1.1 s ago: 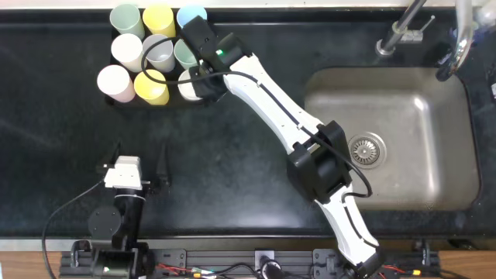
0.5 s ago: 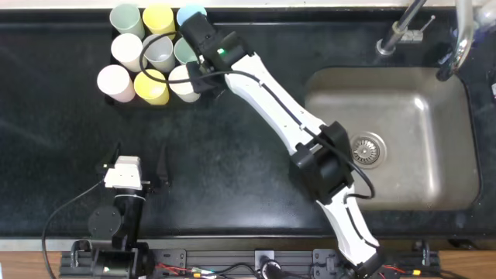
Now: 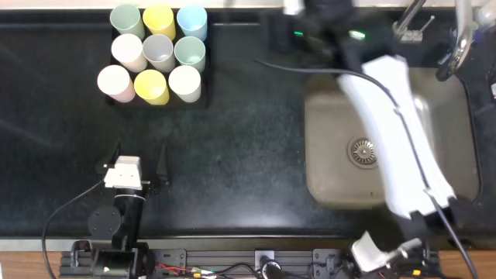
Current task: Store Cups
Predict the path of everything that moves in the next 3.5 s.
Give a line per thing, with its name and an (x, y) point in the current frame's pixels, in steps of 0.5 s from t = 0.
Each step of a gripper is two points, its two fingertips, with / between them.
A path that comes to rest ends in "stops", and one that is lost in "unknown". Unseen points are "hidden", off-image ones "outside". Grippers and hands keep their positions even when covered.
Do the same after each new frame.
robot's right gripper: (272, 32)/(311, 19) (328, 93)/(377, 80) (333, 122)/(383, 110) (341, 135)/(389, 128) (333, 144)/(376, 139) stops

